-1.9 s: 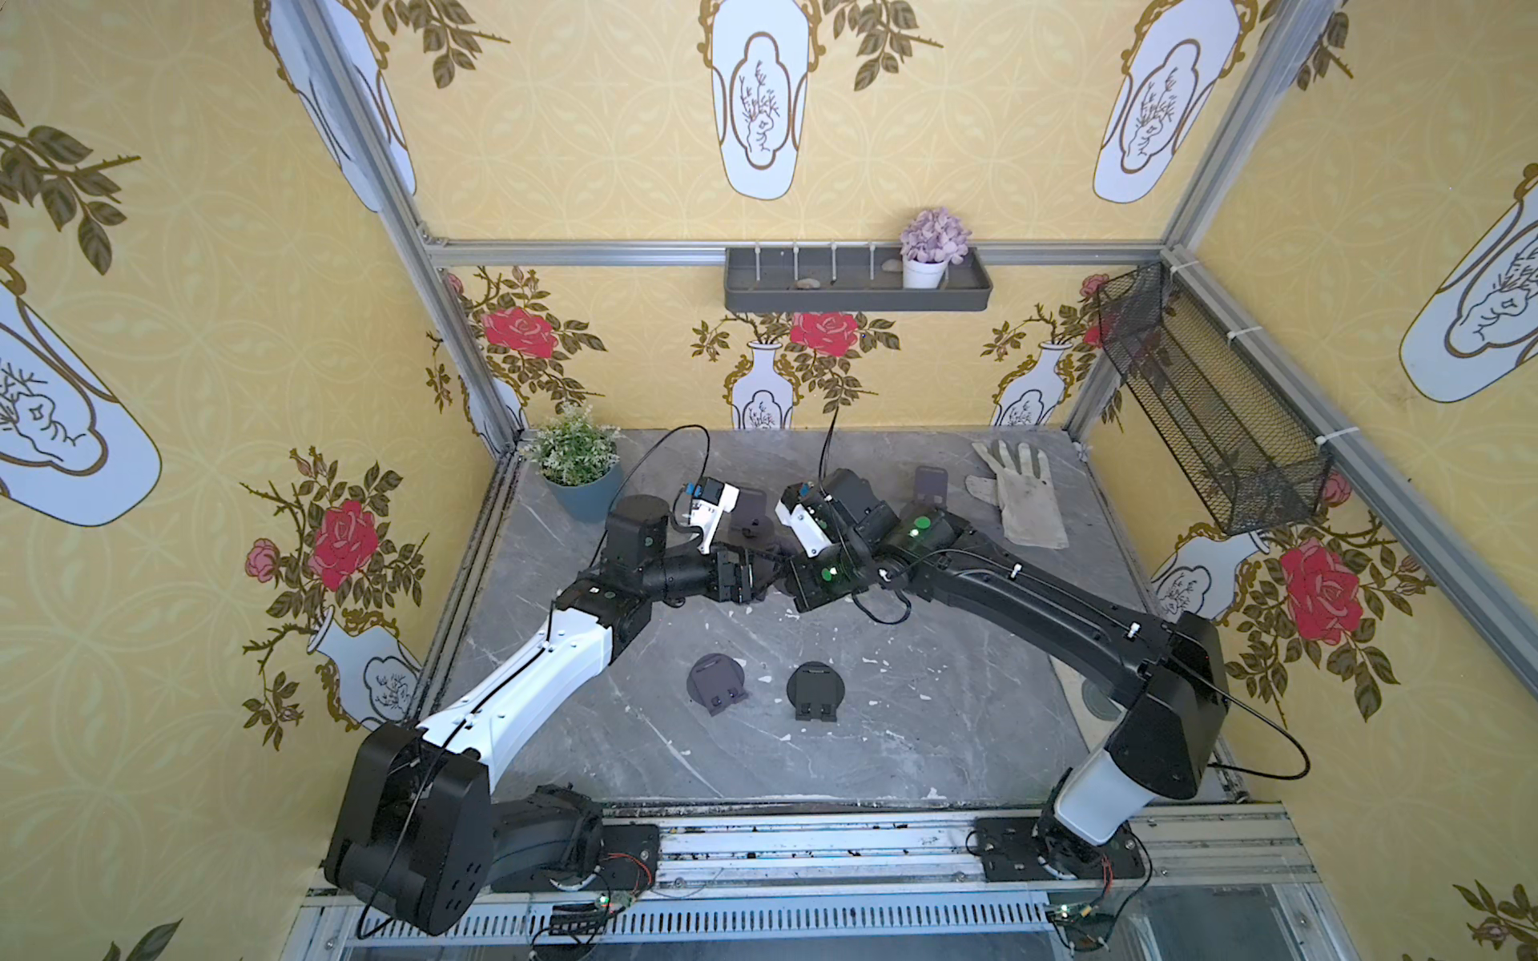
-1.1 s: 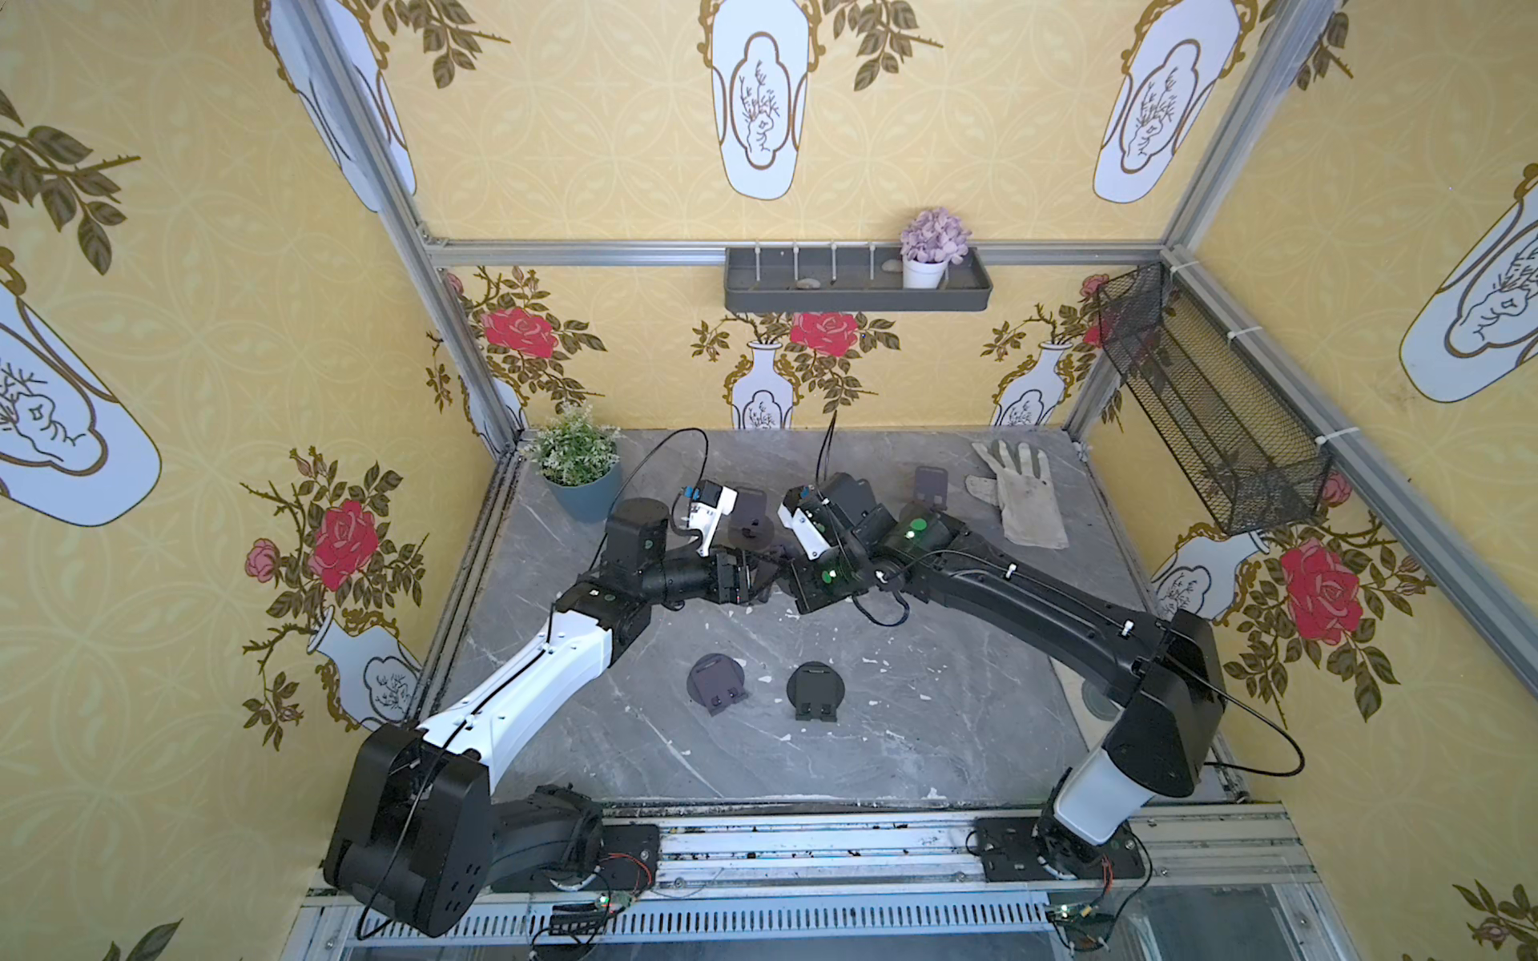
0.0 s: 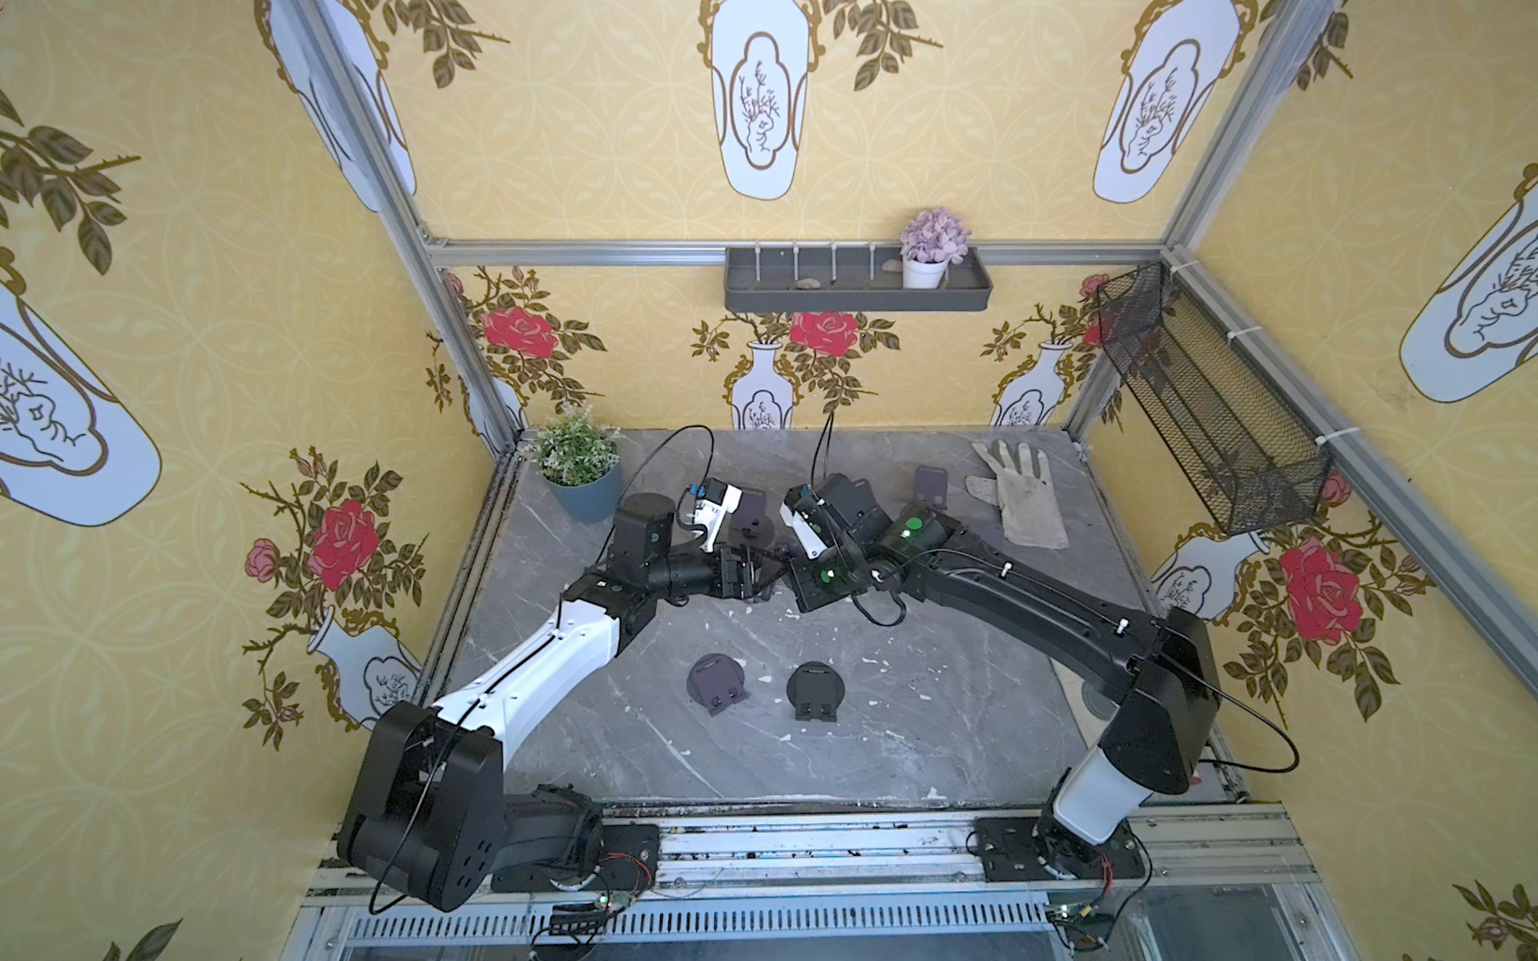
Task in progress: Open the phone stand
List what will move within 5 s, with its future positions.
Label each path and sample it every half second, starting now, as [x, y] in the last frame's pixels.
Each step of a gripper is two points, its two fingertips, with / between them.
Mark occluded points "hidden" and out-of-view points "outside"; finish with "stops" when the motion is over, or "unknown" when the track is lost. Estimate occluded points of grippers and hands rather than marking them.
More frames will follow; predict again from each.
purple folding phone stand: [767, 567] [767, 564] [773, 553] [795, 542] [817, 547] [800, 552] [789, 556] [777, 552] stops
robot's left gripper: [763, 561]/[791, 565] [767, 558]/[787, 560] [759, 542]/[781, 543] [743, 519]/[767, 521] [739, 517]/[779, 523] [758, 537]/[790, 537] [764, 532]/[795, 532] [753, 534]/[791, 532] [759, 532]/[792, 531] [759, 532]/[781, 531] [741, 523]/[767, 524]
robot's right gripper: [796, 586]/[797, 585] [794, 584]/[796, 584] [795, 569]/[796, 569] [811, 559]/[812, 559] [841, 572]/[843, 572] [824, 570]/[826, 570] [815, 570]/[816, 569] [804, 564]/[805, 564] stops

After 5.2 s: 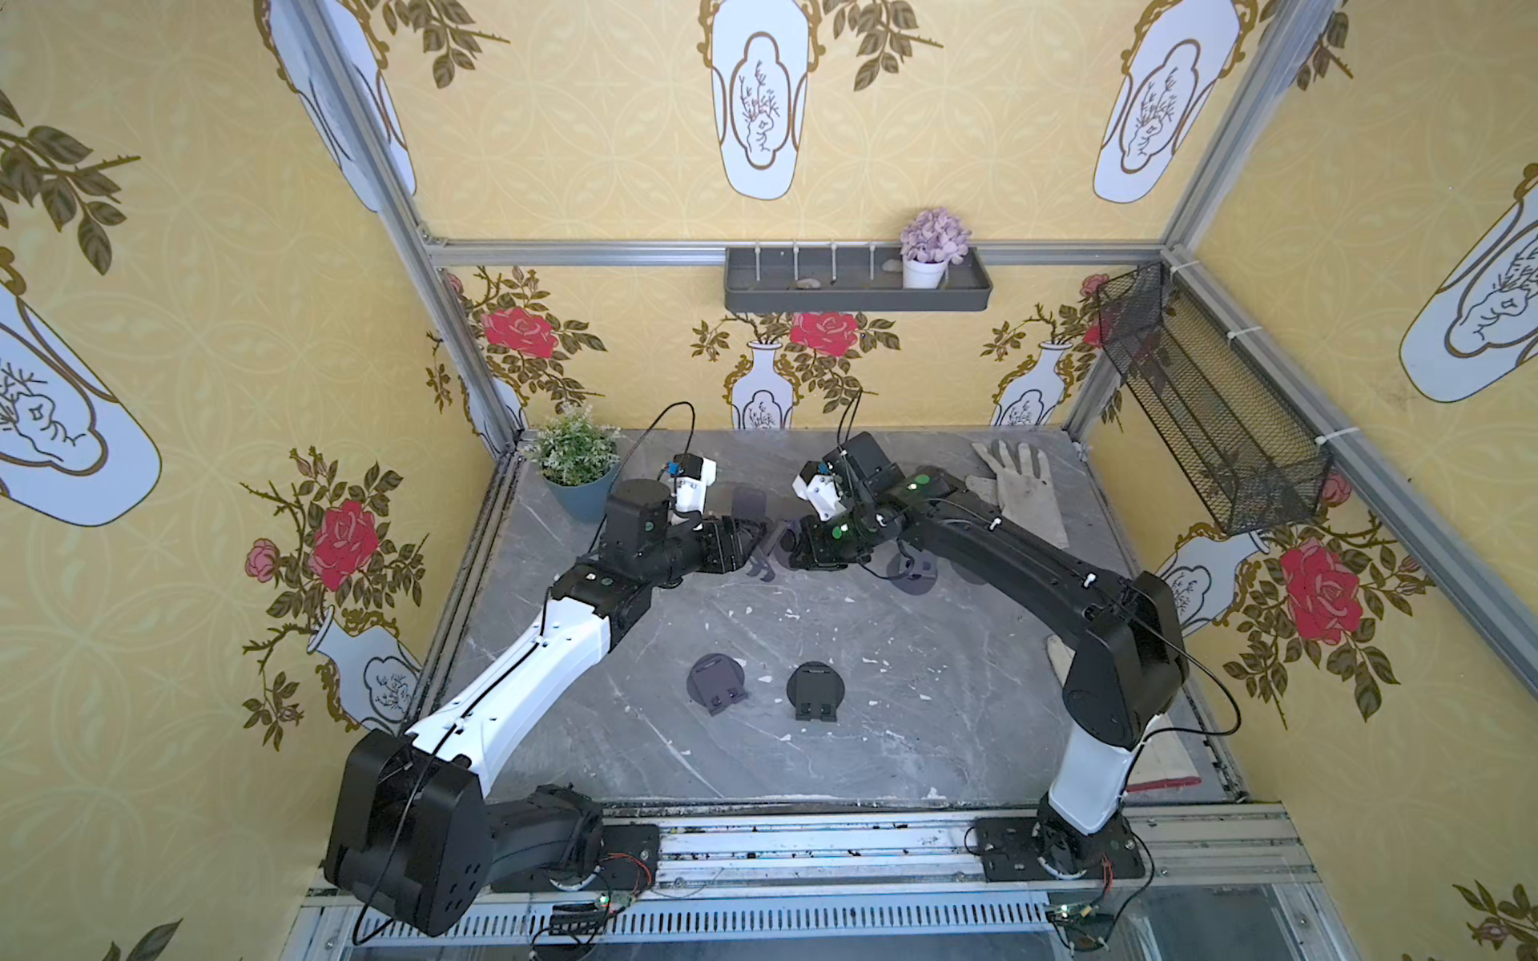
purple folding phone stand: [767, 553] [764, 553] [752, 543] [709, 529] [698, 541] [692, 551] [692, 557] hidden [692, 557] stops
robot's left gripper: [738, 526]/[763, 527] [738, 529]/[764, 530] [720, 520]/[750, 519] [671, 510]/[705, 505] [660, 518]/[692, 512] [666, 534]/[697, 529] [654, 523]/[711, 511] [640, 538]/[706, 529] [654, 600]/[720, 604] stops
robot's right gripper: [797, 563]/[798, 563] [791, 564]/[792, 563] [757, 561]/[806, 554] [782, 582]/[836, 576] [796, 580]/[850, 575] [804, 582]/[857, 575] [810, 582]/[864, 575] [778, 623]/[841, 619] [780, 700]/[845, 706] [775, 705]/[838, 716] [789, 696]/[844, 706]

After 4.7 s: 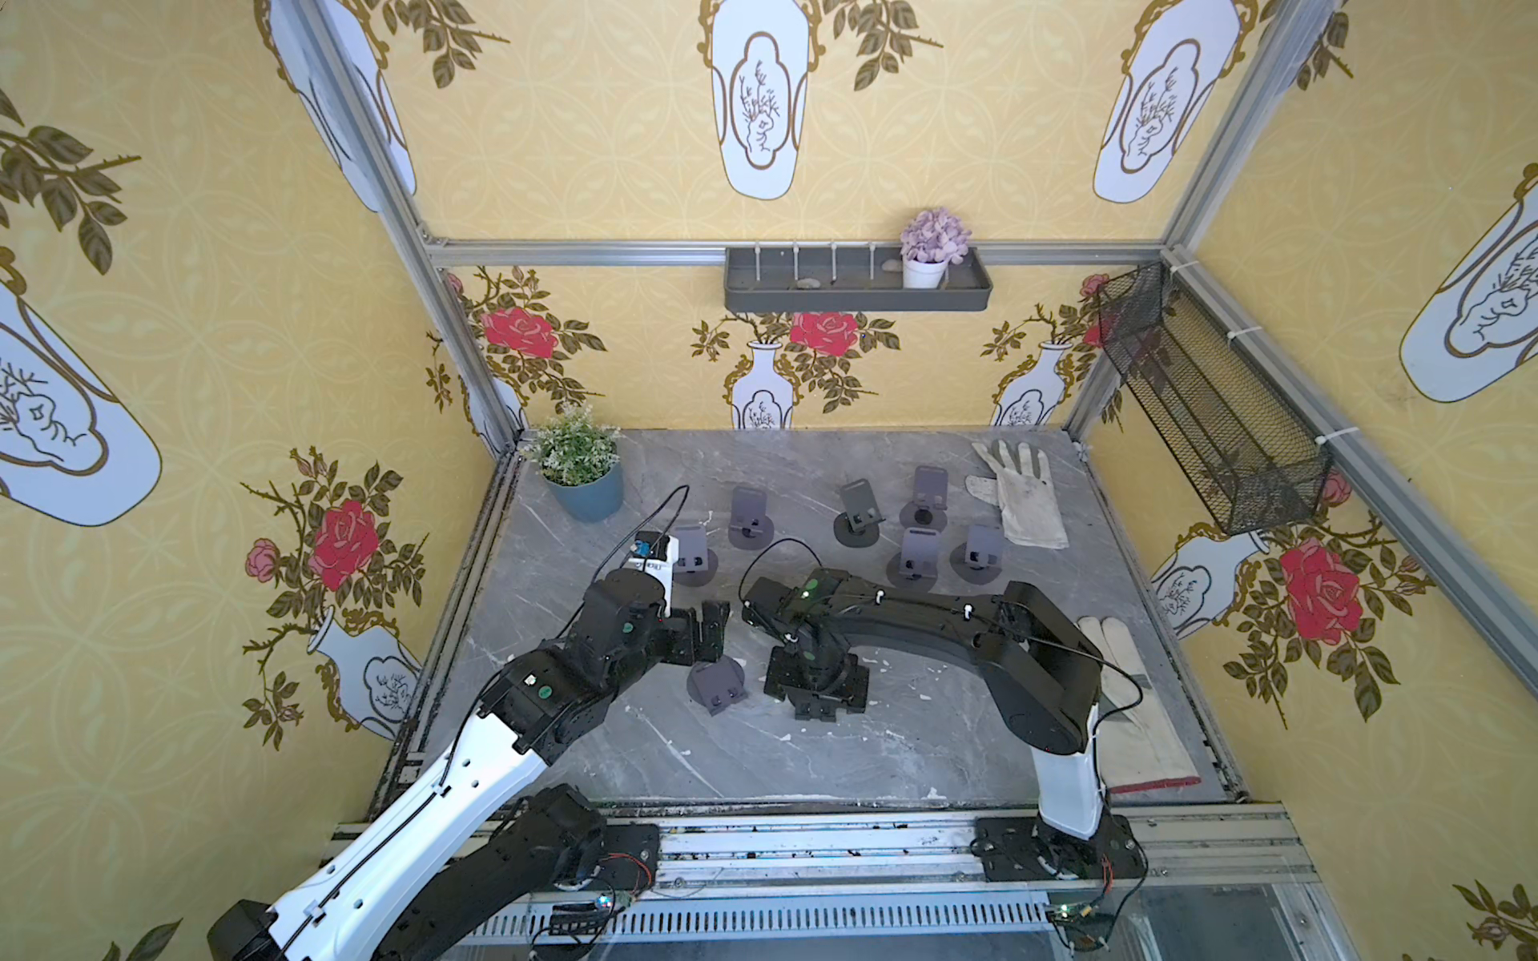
black folding phone stand: [815, 690] [815, 690] [821, 686] [828, 682] [835, 665] [843, 629] [847, 608] [844, 601] [836, 598] [828, 594] [809, 585]
robot's left gripper: [663, 599]/[728, 607] [664, 601]/[729, 609] [664, 602]/[729, 609] [666, 602]/[730, 610] [717, 608]/[773, 613] [774, 602]/[807, 606] [813, 602]/[831, 605] [826, 611]/[838, 612] [833, 611]/[834, 611] [816, 609]/[817, 609] [791, 606]/[792, 607]
robot's right gripper: [787, 698]/[847, 710] [782, 705]/[832, 713] [791, 715]/[834, 721] [798, 711]/[835, 716] [810, 689]/[848, 691] [830, 657]/[867, 658] [837, 648]/[874, 646] [837, 641]/[874, 639] [827, 632]/[864, 630] [826, 631]/[863, 630] [822, 621]/[858, 620]

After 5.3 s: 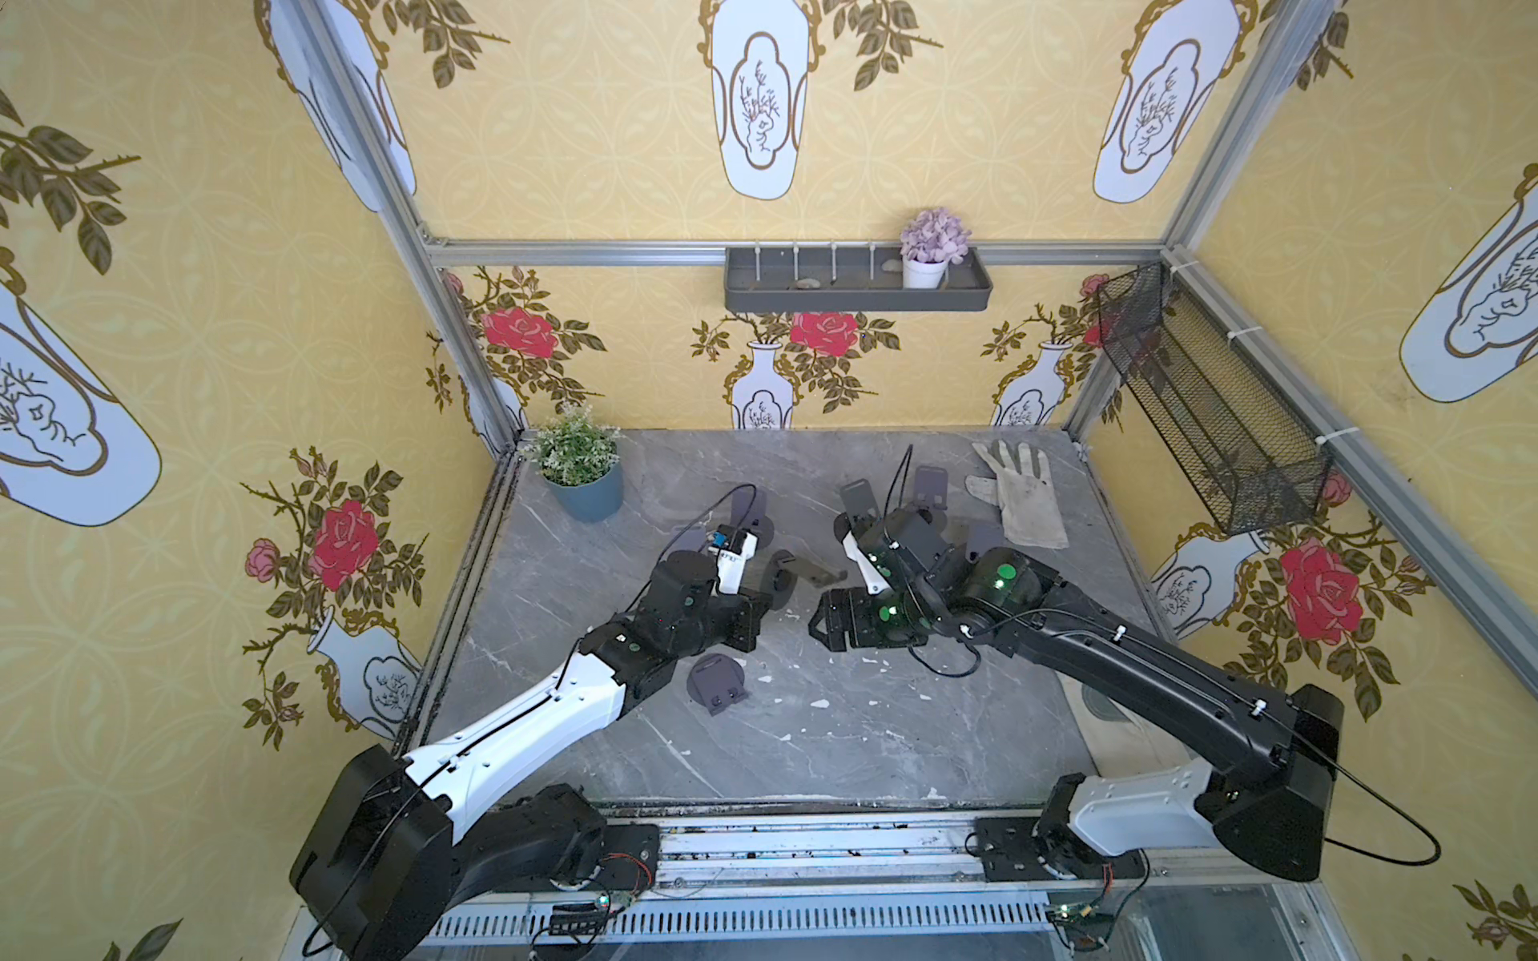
black folding phone stand: [793, 577] [779, 586] [800, 603] [800, 604] [801, 604] [807, 592] [816, 569] [822, 561] [837, 561] [847, 569] [841, 576]
robot's left gripper: [773, 601]/[774, 601] [758, 609]/[759, 609] [770, 622]/[772, 623] [772, 625]/[774, 626] [773, 626]/[774, 626] [780, 611]/[781, 611] [790, 591]/[791, 591] [800, 585]/[801, 585] [778, 590]/[779, 590] [755, 595]/[756, 594] [740, 573]/[784, 592]
robot's right gripper: [810, 629]/[864, 627] [804, 594]/[861, 591] [790, 588]/[841, 584] [780, 598]/[823, 594] [786, 601]/[811, 598] [791, 585]/[820, 581] [807, 554]/[839, 552] [819, 543]/[852, 542] [826, 546]/[861, 545] stops

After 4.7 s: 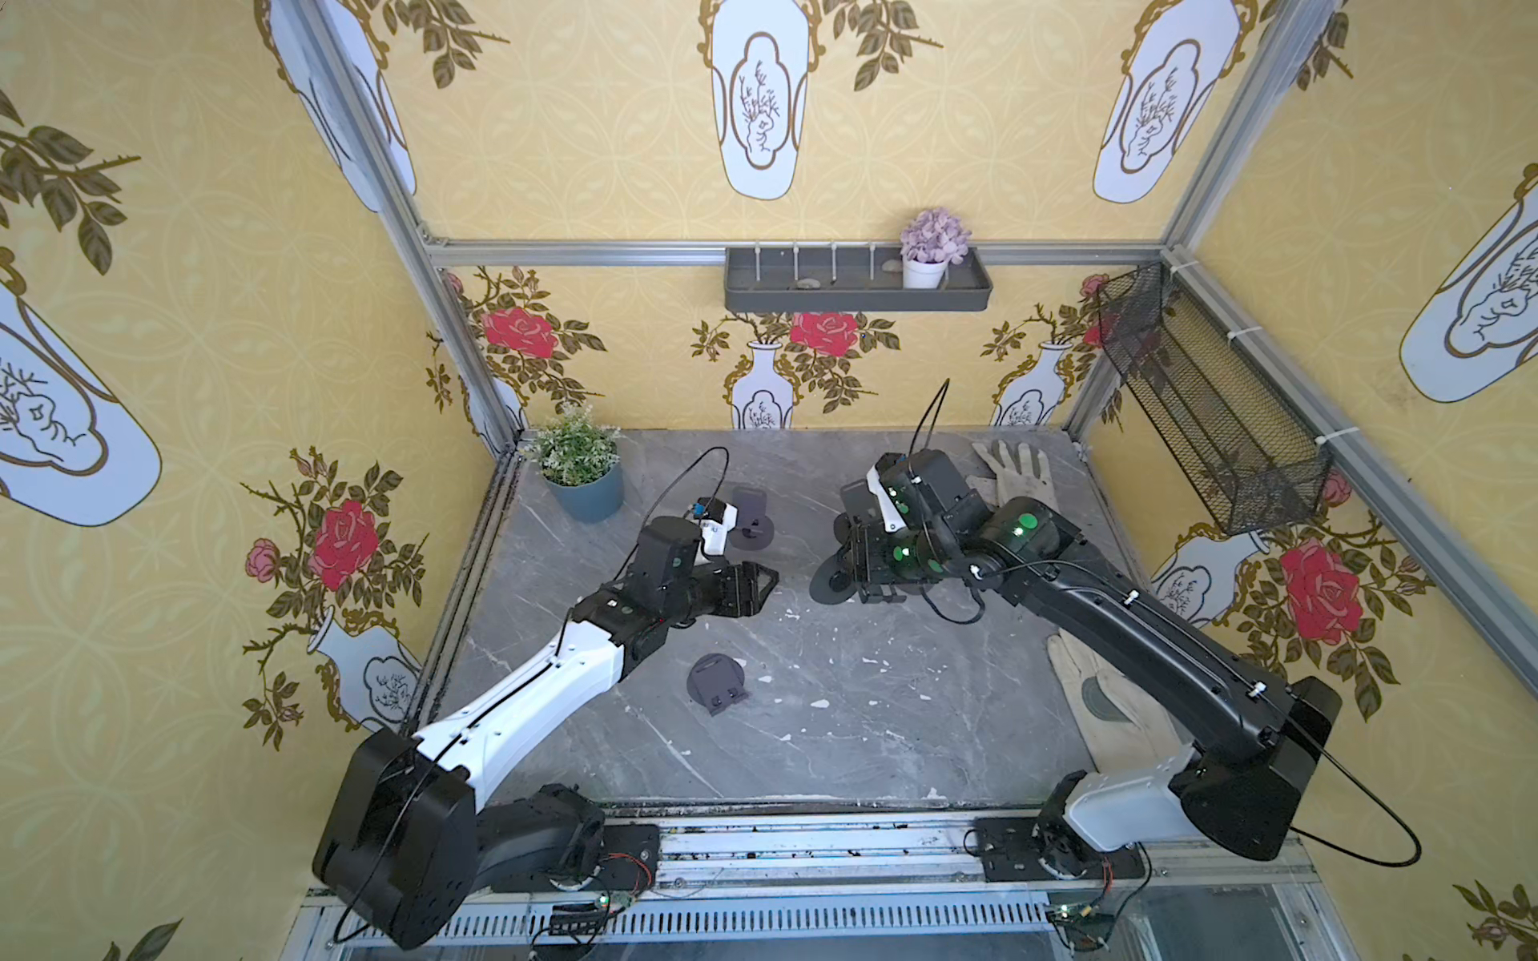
black folding phone stand: [848, 574] [836, 578] [821, 583] [813, 587] [813, 588] [819, 585] [814, 582] [799, 584] stops
robot's left gripper: [743, 575]/[777, 577] [750, 567]/[793, 591] [773, 559]/[809, 584] [783, 566]/[802, 579] [797, 576]/[799, 578] [804, 577]/[804, 578] [798, 574]/[799, 574] [765, 574]/[766, 574] [751, 561]/[752, 561] [771, 573]/[772, 573] [775, 575]/[775, 574]
robot's right gripper: [840, 558]/[876, 557] [827, 555]/[860, 556] [811, 562]/[844, 561] [799, 573]/[832, 570] [801, 568]/[835, 564] [812, 555]/[848, 551] [811, 547]/[849, 541] [813, 564]/[850, 558] [790, 568]/[856, 558] [789, 545]/[848, 543] [784, 555]/[823, 550]

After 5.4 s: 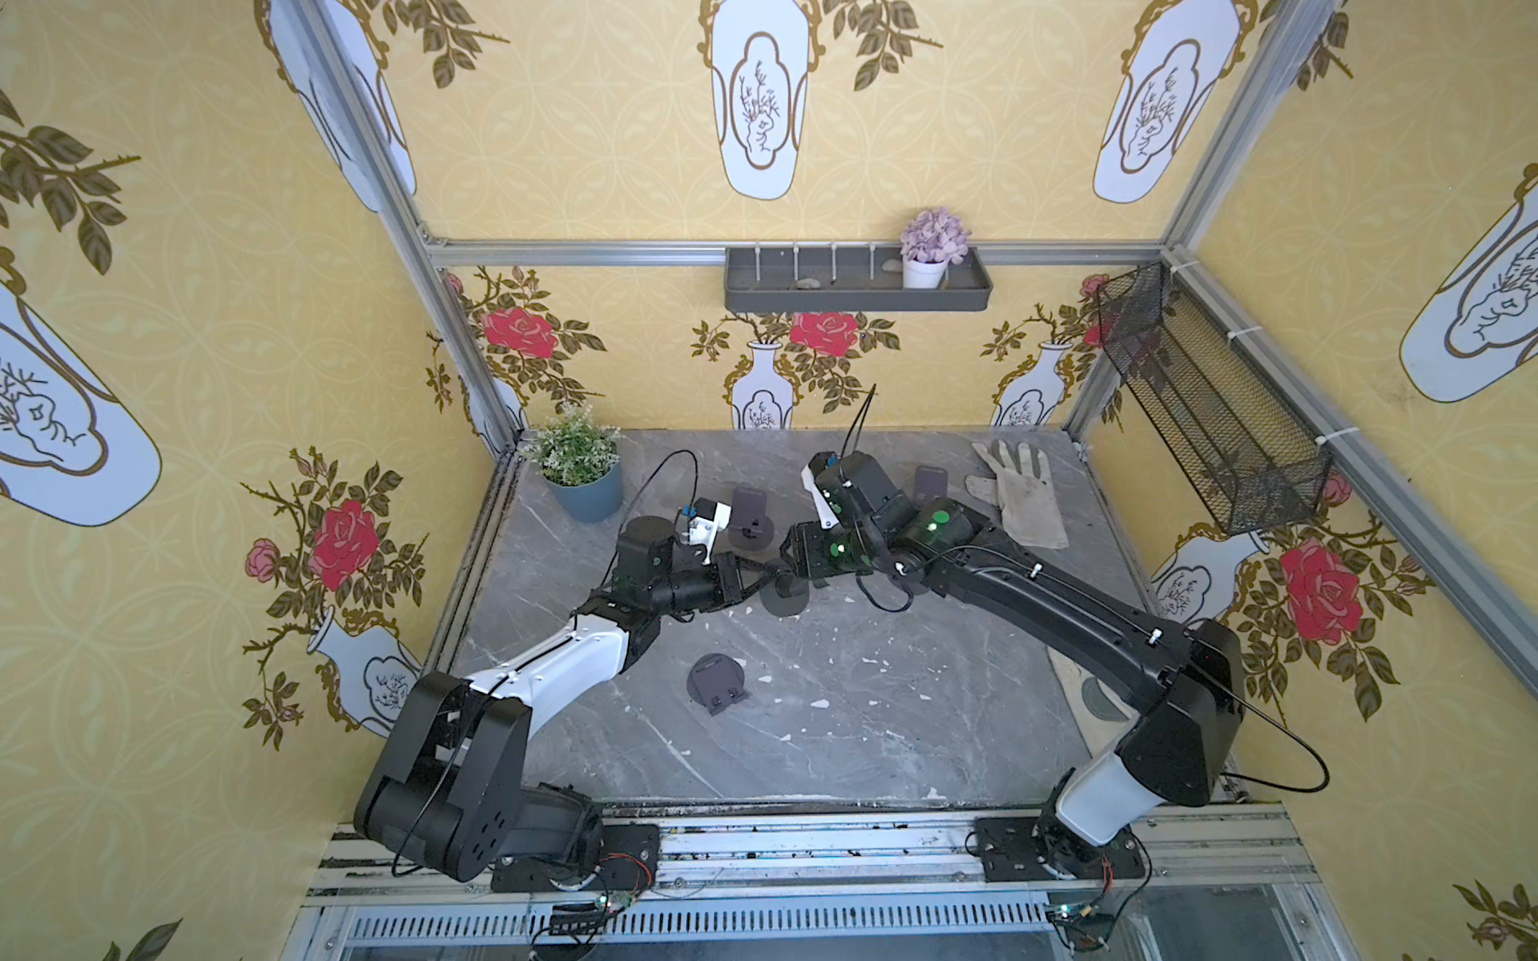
black folding phone stand: [788, 579] [803, 572] [812, 575] [822, 579] stops
robot's left gripper: [774, 575]/[777, 573] [749, 558]/[783, 552] [689, 565]/[740, 561] [671, 588]/[725, 588] [671, 594]/[725, 593] [674, 622]/[728, 609] [705, 695]/[765, 669] [707, 707]/[754, 677] [711, 705]/[753, 680] [717, 697]/[753, 680] [720, 692]/[749, 679]
robot's right gripper: [784, 551]/[817, 546] [800, 541]/[834, 538] [812, 540]/[846, 538] [818, 550]/[851, 550] [805, 552]/[862, 552] [797, 518]/[859, 518] [828, 557]/[892, 554] [845, 568]/[909, 564] [856, 565]/[919, 562] [868, 565]/[931, 565] [870, 564]/[932, 566]

